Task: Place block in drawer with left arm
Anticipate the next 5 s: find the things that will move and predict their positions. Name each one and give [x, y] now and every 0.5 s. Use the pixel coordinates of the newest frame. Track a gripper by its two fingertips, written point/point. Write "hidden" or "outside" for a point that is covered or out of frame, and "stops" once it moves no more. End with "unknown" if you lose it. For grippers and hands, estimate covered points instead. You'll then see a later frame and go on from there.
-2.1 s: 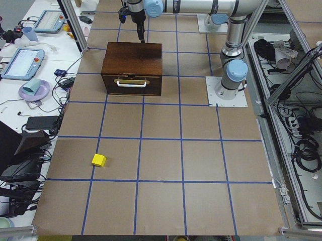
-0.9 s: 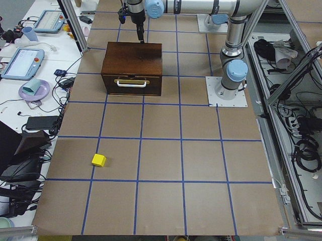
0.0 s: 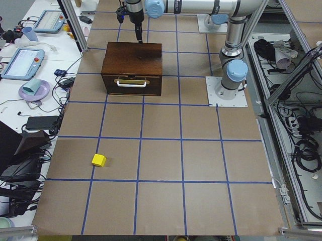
wooden drawer with white handle: [132, 78] [132, 78] [132, 78] [132, 78] [132, 78] [132, 78] [132, 78] [132, 78] [132, 78] [131, 81] [131, 85]
robot's left gripper: [141, 44]/[141, 34] [135, 52]/[134, 40] [131, 72]/[131, 58] [127, 85]/[130, 70] [125, 94]/[128, 80] [127, 98]/[130, 84] [128, 97]/[130, 83] [130, 99]/[132, 85] [129, 101]/[131, 87] [127, 105]/[130, 92] [125, 110]/[129, 96]

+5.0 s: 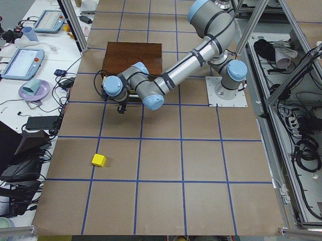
wooden drawer with white handle: [131, 85] [131, 87] [130, 89] [130, 91] stops
robot's left gripper: [125, 110]/[129, 96] [123, 112]/[127, 98] [123, 115]/[127, 101] [121, 118]/[125, 104] [119, 121]/[125, 107] [117, 121]/[123, 107] [109, 128]/[114, 113] [102, 149]/[107, 134] [96, 161]/[101, 145] [94, 166]/[100, 152] [95, 167]/[101, 153]

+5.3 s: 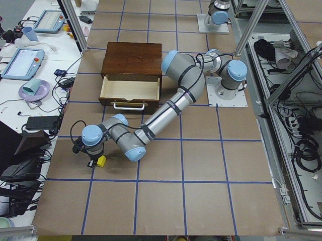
yellow block: [100, 161] [103, 136] [107, 111] [111, 89] [119, 84] [123, 85] [126, 88] [128, 90] stops
robot's left gripper: [96, 165]/[100, 156] [96, 161]/[100, 152] [102, 135]/[104, 125] [109, 93]/[110, 84] [118, 86]/[118, 78] [122, 92]/[122, 84] [125, 94]/[125, 87] [124, 93]/[125, 80] [120, 77]/[122, 64] [128, 52]/[129, 42] [143, 47]/[143, 37]

